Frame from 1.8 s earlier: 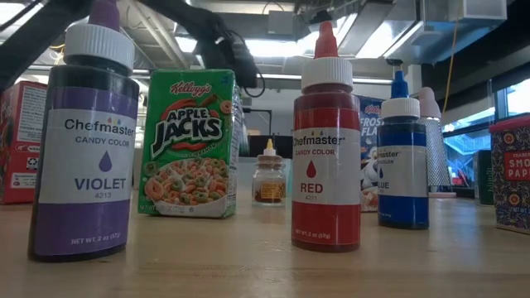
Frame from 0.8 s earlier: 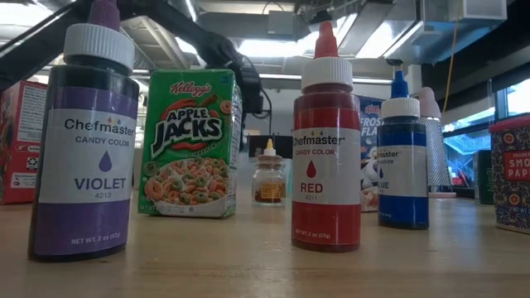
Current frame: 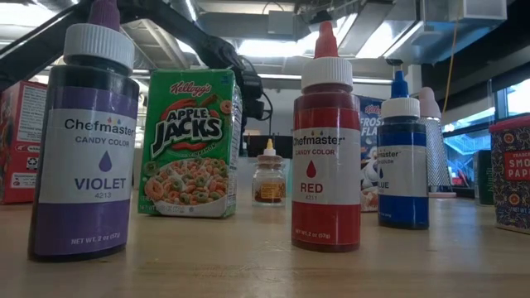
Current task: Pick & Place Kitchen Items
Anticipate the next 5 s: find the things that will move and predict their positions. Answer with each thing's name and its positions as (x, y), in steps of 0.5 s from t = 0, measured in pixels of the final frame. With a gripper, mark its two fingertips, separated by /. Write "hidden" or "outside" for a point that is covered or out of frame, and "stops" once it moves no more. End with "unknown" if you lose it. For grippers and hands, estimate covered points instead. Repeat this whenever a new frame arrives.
robot's left gripper: (241, 155)/(241, 153) (240, 155)/(241, 152) (241, 154)/(243, 152) (239, 161)/(241, 157) (234, 123)/(235, 118) (210, 67)/(212, 54) (208, 31)/(204, 13) (173, 42)/(166, 26) (165, 31)/(155, 12) (151, 25)/outside outside

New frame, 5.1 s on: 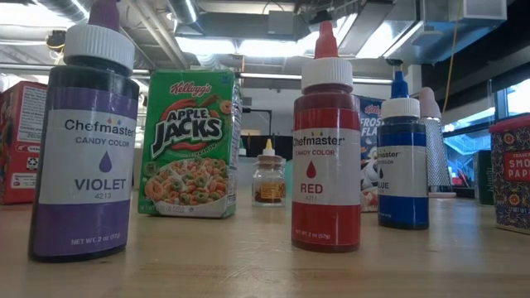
smoked paprika tin: (519, 174) (519, 174) (519, 174) (519, 174) (519, 174) (520, 174) (521, 174) (522, 174) (524, 174) (525, 155) (506, 72)
robot's left gripper: outside outside outside outside outside outside outside (156, 35)/(121, 6) (160, 33)/(124, 4) (172, 43)/(145, 23) (184, 26)/(155, 11)
robot's right gripper: outside outside (514, 62)/outside (501, 67)/outside (495, 103)/outside (516, 123)/outside (515, 134)/outside (509, 143)/outside (528, 144)/outside outside (525, 9)/outside

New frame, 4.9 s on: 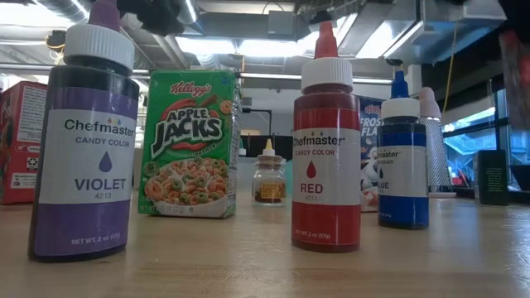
smoked paprika tin: (525, 87) (429, 10) (341, 0) (334, 3) (328, 5) (327, 4) (325, 3) (325, 3) (320, 5) (306, 10) (296, 15)
robot's left gripper: (181, 31)/(153, 14) outside outside outside outside outside outside outside outside outside (308, 22)/outside
robot's right gripper: outside outside outside outside outside outside outside outside outside outside/(316, 5) outside/(305, 6)

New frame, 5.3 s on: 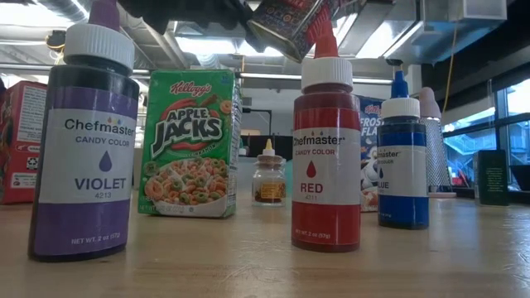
smoked paprika tin: (294, 16) (294, 16) (294, 16) (289, 15) (270, 3) hidden hidden hidden hidden hidden hidden
robot's left gripper: (308, 17)/outside (308, 14)/outside (306, 8)/outside (304, 11)/outside outside outside outside outside outside outside outside
robot's right gripper: outside/(305, 6) outside/(305, 6) outside/(305, 7) outside/(299, 5) outside outside outside outside outside outside outside

